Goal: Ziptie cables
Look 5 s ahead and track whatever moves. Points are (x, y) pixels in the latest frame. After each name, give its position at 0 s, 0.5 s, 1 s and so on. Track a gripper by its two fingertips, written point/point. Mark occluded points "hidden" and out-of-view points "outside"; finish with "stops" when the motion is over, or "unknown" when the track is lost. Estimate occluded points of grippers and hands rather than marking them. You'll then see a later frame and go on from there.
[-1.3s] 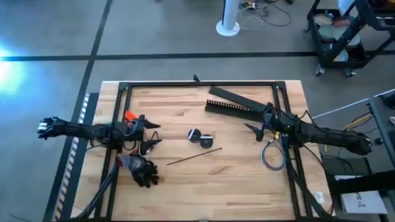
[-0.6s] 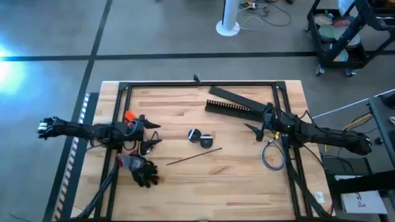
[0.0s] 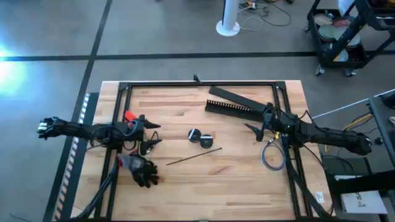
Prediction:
left gripper: (161, 126)/(162, 140) (161, 126)/(162, 140) (161, 126)/(162, 140) (161, 126)/(162, 140) (160, 123)/(163, 137) (159, 120)/(163, 134) (160, 119)/(163, 133) (163, 123)/(163, 135) (168, 132)/(167, 146) (174, 133)/(172, 148) (180, 133)/(178, 148)
right gripper: (244, 123)/(245, 125) (245, 119)/(245, 123) (246, 115)/(245, 121) (247, 111)/(244, 119) (244, 120)/(242, 129) (240, 129)/(240, 139) (234, 136)/(234, 148) (223, 141)/(224, 154) (220, 146)/(222, 154) (219, 147)/(220, 152) (219, 148)/(220, 151)

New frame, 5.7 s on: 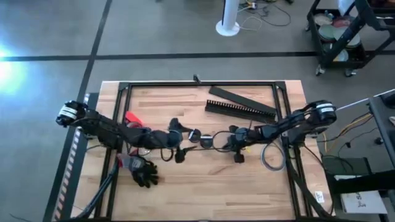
black zip tie: (199, 150) (202, 150) (203, 149) (204, 149) (203, 149) (201, 150) (200, 150) (199, 153) (197, 157) stops
left gripper: (194, 131)/(198, 146) (199, 140)/(201, 156) (201, 145)/(203, 161) (202, 146)/(204, 162) (208, 146)/(211, 161) (218, 144)/(222, 159) (223, 147)/(226, 155) (222, 149)/(223, 151) (218, 148)/(218, 150) (215, 143)/(216, 144) (215, 144)/(216, 145)
right gripper: (222, 147)/(222, 149) (225, 148)/(225, 150) (227, 148)/(227, 150) (227, 148)/(228, 150) (226, 148)/(227, 150) (225, 148)/(225, 150) (224, 147)/(225, 151) (224, 144)/(226, 151) (226, 140)/(228, 149) (229, 140)/(229, 148) (232, 142)/(232, 148)

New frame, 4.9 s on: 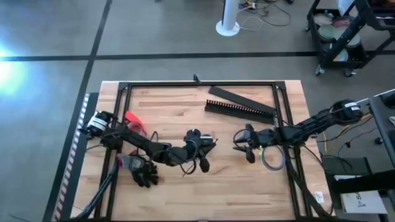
black zip tie: (200, 158) (202, 161) (202, 160) (202, 159) (201, 158) (200, 157) (203, 157) (207, 159) (208, 165) (208, 171) (207, 175)
left gripper: (215, 143)/(216, 144) (215, 147)/(216, 148) (215, 145)/(216, 146) (214, 143)/(214, 145) (211, 143)/(212, 144) (209, 142)/(210, 143) (207, 141)/(208, 142) (205, 140)/(207, 140) (204, 142)/(205, 142) (204, 144)/(205, 145) (207, 147)/(208, 148)
right gripper: (233, 142)/(232, 148) (230, 142)/(230, 147) (224, 139)/(224, 143) (220, 137)/(220, 140) (218, 134)/(218, 138) (216, 132)/(217, 136) (217, 139)/(218, 143) (222, 154)/(224, 160) (226, 158)/(230, 168) (215, 165)/(217, 174) (206, 169)/(208, 178)

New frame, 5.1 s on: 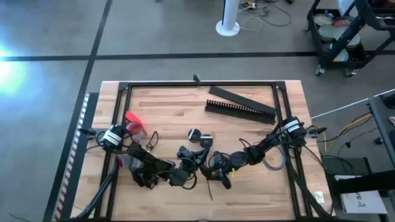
black zip tie: (207, 176) (207, 176) (224, 174) (228, 176) (227, 176) (225, 171) (224, 172) (222, 172) stops
left gripper: (207, 147)/(209, 148) (208, 149)/(209, 149) (212, 159)/(213, 160) (211, 163)/(213, 168) (208, 162)/(212, 171) (209, 165)/(213, 171) (207, 166)/(211, 172) (199, 169)/(204, 176) (194, 172)/(199, 179) (191, 173)/(197, 180) (191, 172)/(197, 178)
right gripper: (205, 169)/(207, 178) (205, 172)/(206, 175) (221, 172)/(222, 174) (227, 175)/(228, 176) (228, 175)/(229, 177) (224, 170)/(226, 173) (223, 168)/(225, 174) (222, 166)/(225, 174) (220, 165)/(223, 173) (219, 164)/(222, 172) (217, 163)/(219, 170)

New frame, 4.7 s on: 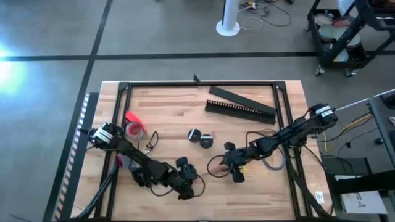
black zip tie: (220, 171) (222, 168) (223, 167) (223, 168) (223, 168) (223, 168) (223, 168) (220, 163) (222, 157) stops
left gripper: (190, 173)/(196, 179) (192, 171)/(197, 178) (193, 170)/(199, 176) (194, 170)/(199, 176) (197, 167)/(201, 173) (200, 165)/(204, 169) (204, 162)/(206, 166) (197, 146)/(199, 149) stops
right gripper: (219, 164)/(222, 172) (216, 163)/(218, 169) (214, 162)/(215, 166) (214, 162)/(214, 165) (214, 163)/(215, 167) (216, 164)/(217, 168) (217, 165)/(218, 170) (217, 163)/(219, 166) (218, 156)/(220, 159) stops

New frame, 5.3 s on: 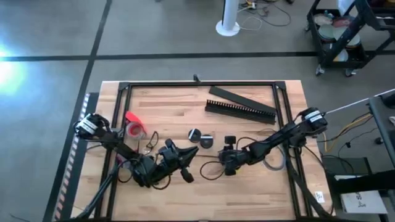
coiled blue-grey cable: (273, 155) (273, 155) (273, 155) (273, 155) (273, 155) (273, 155) (270, 152) (262, 145) (255, 139) (251, 136) (252, 134)
left gripper: (197, 146)/(199, 149) (197, 147)/(199, 149) (197, 144)/(201, 149) (200, 147)/(205, 154) (209, 138)/(212, 144) (214, 134)/(217, 139) (215, 133)/(218, 138) (217, 131)/(221, 138) (225, 126)/(227, 135) (236, 122)/(237, 133) (242, 126)/(242, 128)
right gripper: (218, 155)/(219, 158) (218, 154)/(219, 160) (223, 152)/(223, 160) (251, 148)/(254, 158) (256, 149)/(260, 157) (260, 150)/(263, 155) (257, 148)/(259, 150) (247, 141)/(248, 143) (238, 136)/(239, 138) (232, 134)/(232, 136) (235, 133)/(235, 135)

